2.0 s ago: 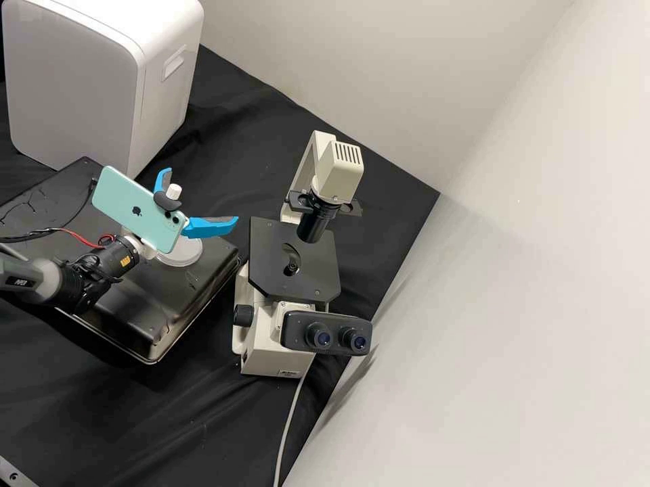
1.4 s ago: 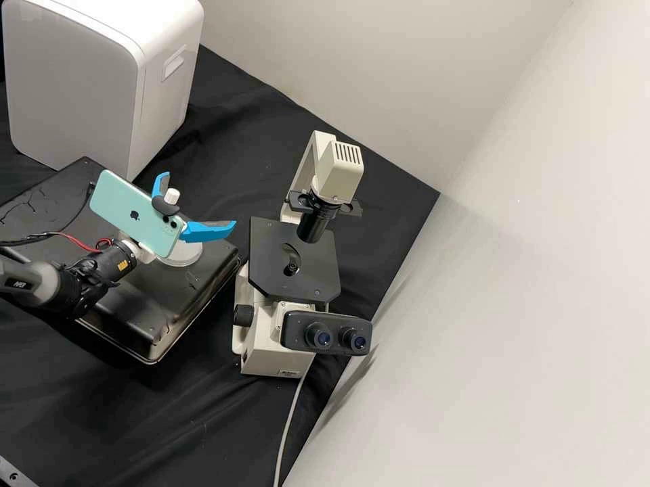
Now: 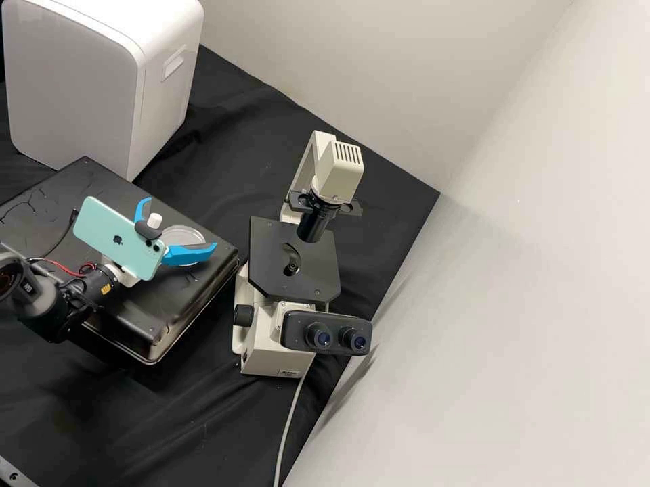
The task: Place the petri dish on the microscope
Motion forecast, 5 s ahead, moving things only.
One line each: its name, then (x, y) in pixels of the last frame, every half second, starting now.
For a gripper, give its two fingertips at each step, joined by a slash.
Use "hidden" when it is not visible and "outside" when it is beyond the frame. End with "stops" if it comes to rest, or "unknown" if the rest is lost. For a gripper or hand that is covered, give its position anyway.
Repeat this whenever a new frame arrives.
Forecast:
gripper with blue fingers: (151, 199)/(216, 243) (158, 200)/(222, 248) (159, 195)/(224, 244) (167, 196)/(233, 248) (169, 209)/(232, 260) (167, 217)/(229, 266) (170, 213)/(232, 263) (171, 211)/(232, 261) (175, 211)/(231, 258) (178, 211)/(230, 255) (181, 210)/(229, 253)

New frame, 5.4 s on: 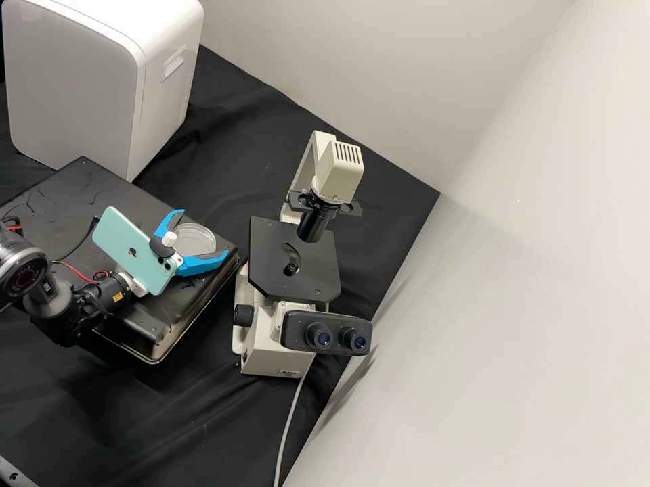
gripper with blue fingers: (184, 210)/(227, 252) (177, 207)/(227, 253) (170, 205)/(227, 254) (164, 206)/(224, 257) (167, 217)/(226, 271) (174, 215)/(235, 270) (177, 213)/(236, 267) (175, 210)/(234, 262) (172, 208)/(231, 260) (168, 207)/(228, 258) (169, 207)/(225, 254)

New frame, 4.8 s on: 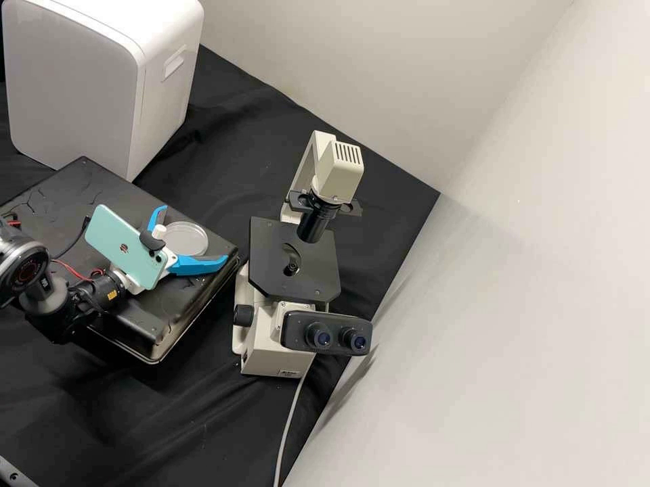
clear round petri dish: (185, 241) (187, 241) (187, 240) (186, 244) (190, 248) (198, 246) (204, 245) (213, 240) (223, 235) (234, 237) (251, 246)
gripper with blue fingers: (167, 206)/(226, 257) (173, 208)/(224, 250) (176, 209)/(222, 247) (177, 212)/(221, 250) (182, 216)/(226, 257) (189, 213)/(234, 257) (196, 210)/(240, 257) (206, 206)/(249, 251) (216, 202)/(258, 246) (228, 203)/(269, 247) (246, 212)/(285, 258)

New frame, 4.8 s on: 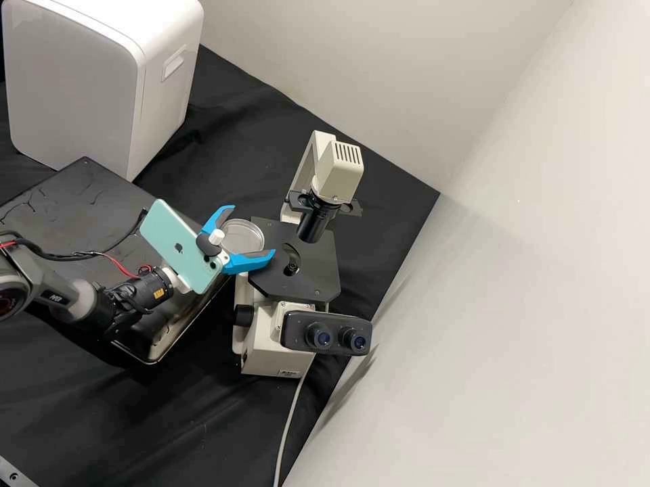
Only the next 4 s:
clear round petri dish: (241, 239) (261, 252) (276, 248) (282, 247) stops
gripper with blue fingers: (235, 206)/(275, 250) (257, 218)/(294, 266) (272, 216)/(309, 262) (279, 214)/(315, 258) (278, 214)/(317, 259) (276, 213)/(318, 260) (271, 213)/(319, 268) (265, 220)/(315, 281) (249, 228)/(298, 293)

